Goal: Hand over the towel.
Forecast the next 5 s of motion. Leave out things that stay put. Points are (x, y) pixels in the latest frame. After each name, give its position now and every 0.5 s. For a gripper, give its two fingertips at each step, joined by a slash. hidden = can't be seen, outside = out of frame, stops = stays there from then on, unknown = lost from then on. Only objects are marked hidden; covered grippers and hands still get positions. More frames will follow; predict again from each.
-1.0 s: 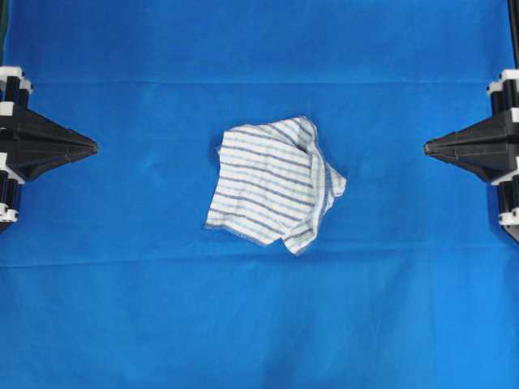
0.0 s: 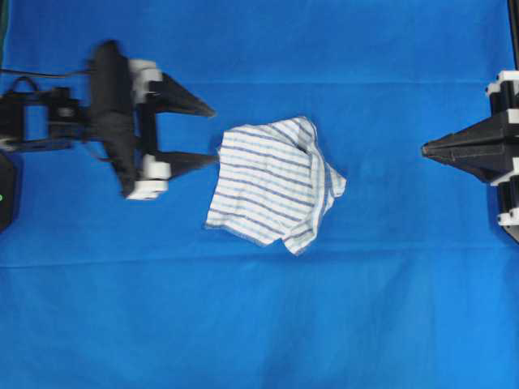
white towel with blue stripes: (272, 183) (274, 182) (275, 181) (252, 156) (250, 150) (229, 164) (217, 166) (205, 167) (208, 166) (215, 163) (222, 161)
robot's left gripper: (215, 107)/(220, 158) (240, 137)/(246, 187) (243, 154)/(247, 178) (248, 140)/(249, 148) (225, 118)/(226, 128) (222, 124)/(222, 134) (222, 124)/(223, 134) (223, 124)/(223, 134) (223, 124)/(223, 134) (222, 125)/(223, 135) (213, 91)/(213, 167)
robot's right gripper: (419, 170)/(417, 151) (416, 173)/(414, 154) (414, 174)/(412, 155) (414, 174)/(412, 155) (414, 169)/(412, 150) (412, 175)/(409, 136) (361, 194)/(356, 122) (229, 210)/(229, 141) (188, 215)/(190, 148) (192, 195)/(192, 172) (205, 193)/(205, 170)

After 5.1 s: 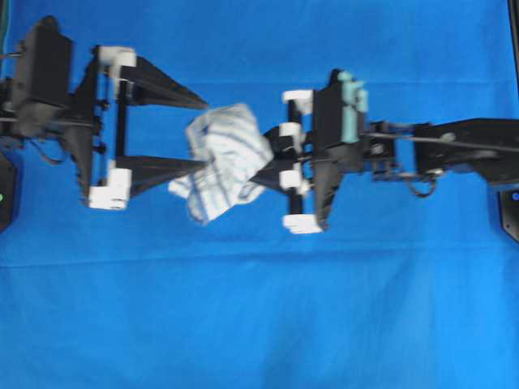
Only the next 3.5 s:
white towel with blue stripes: (224, 160) (269, 159) (281, 165) (276, 173) (270, 181) (264, 181) stops
robot's left gripper: (200, 91)/(200, 167) (151, 85)/(148, 164) (153, 86)/(150, 165) (154, 86)/(151, 164) (154, 86)/(151, 164) (154, 88)/(151, 167) stops
robot's right gripper: (218, 191)/(218, 168) (301, 181)/(300, 157) (277, 191)/(277, 170) (272, 214)/(273, 196) (271, 214)/(273, 195) (266, 226)/(270, 175) (291, 196)/(291, 129) (321, 187)/(318, 113)

